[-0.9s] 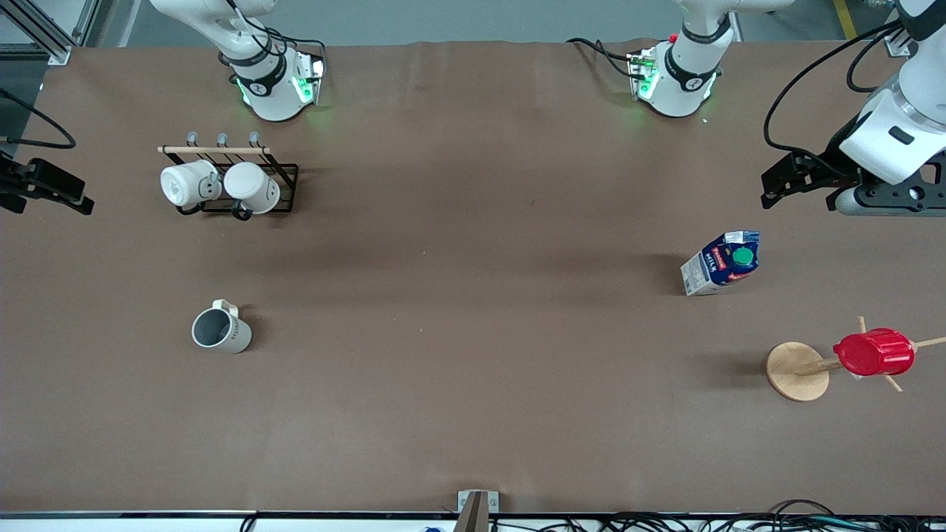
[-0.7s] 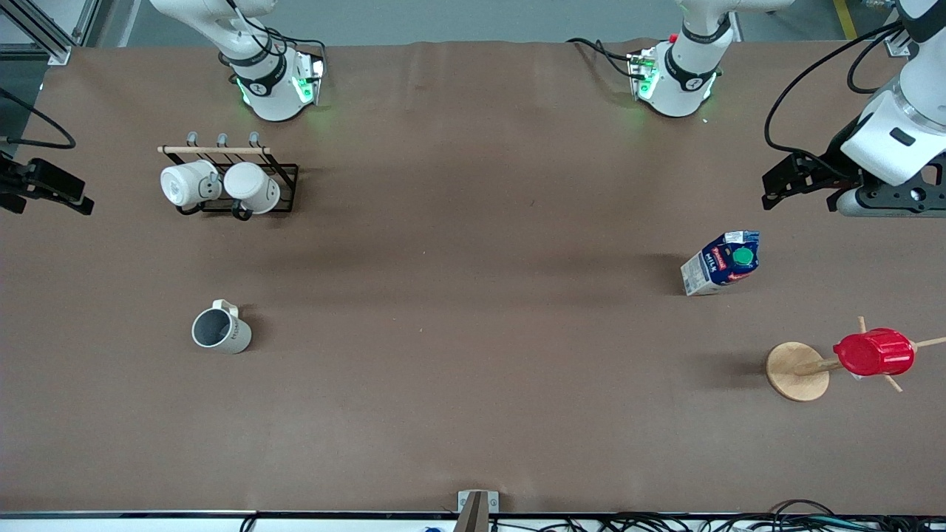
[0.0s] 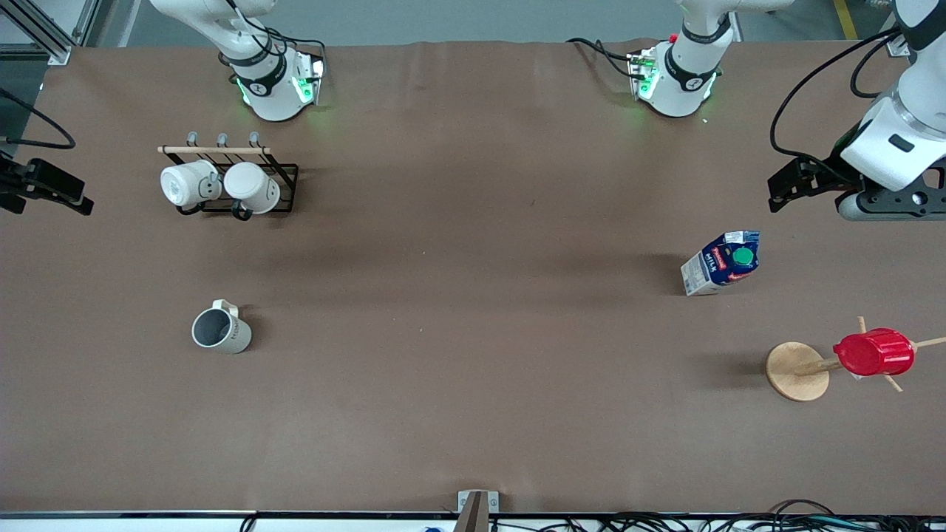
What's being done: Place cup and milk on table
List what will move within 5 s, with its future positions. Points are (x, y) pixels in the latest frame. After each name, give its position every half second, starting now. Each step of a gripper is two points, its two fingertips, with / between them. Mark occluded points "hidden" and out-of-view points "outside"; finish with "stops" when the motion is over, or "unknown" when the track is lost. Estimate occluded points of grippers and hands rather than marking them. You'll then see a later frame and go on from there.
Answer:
grey mug: (222, 328) (222, 328) (222, 328) (222, 328) (222, 328) (222, 327) (224, 320) (300, 298) (407, 275) (459, 265) (469, 264)
blue and white milk carton: (720, 263) (720, 263) (720, 263) (720, 263) (720, 263) (720, 264) (724, 268) (731, 283) (696, 285) (628, 280) (562, 274)
robot's left gripper: (774, 208)/(835, 208) (765, 238)/(820, 236) (743, 260)/(792, 257) (727, 264)/(773, 262) (720, 260)/(764, 258) (720, 262)/(759, 260) (733, 268)/(751, 267) (745, 280)/(764, 279) (711, 277)/(732, 279) (632, 267)/(652, 269) (555, 270)/(574, 271)
robot's right gripper: (26, 208)/(90, 209) (27, 208)/(90, 210) (101, 281)/(153, 283) (155, 322)/(198, 322) (181, 330)/(219, 331) (199, 331)/(211, 331) (202, 325)/(204, 325) (274, 301)/(276, 301) (391, 271)/(393, 271) (445, 262)/(447, 262) (451, 261)/(454, 262)

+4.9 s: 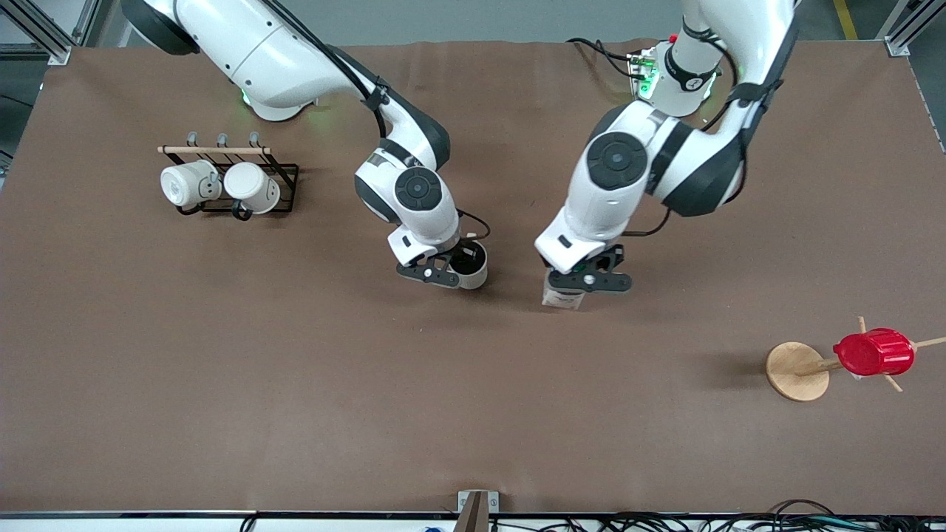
blue and white milk carton: (568, 276) (543, 268) (525, 271) (517, 266) stops
robot's left gripper: (565, 270)/(584, 271) (537, 263)/(556, 262) (516, 270)/(534, 269) (512, 267)/(530, 266) (508, 259)/(526, 259) (502, 258)/(534, 258) (560, 245)/(612, 239) (643, 256)/(698, 250) (714, 230)/(774, 224) (763, 211)/(826, 209) (777, 188)/(839, 190)
robot's right gripper: (451, 261)/(453, 261) (447, 259)/(463, 263) (381, 267)/(424, 273) (230, 268)/(283, 272) (53, 233)/(118, 235) (20, 223)/(85, 225) (26, 218)/(90, 222) stops

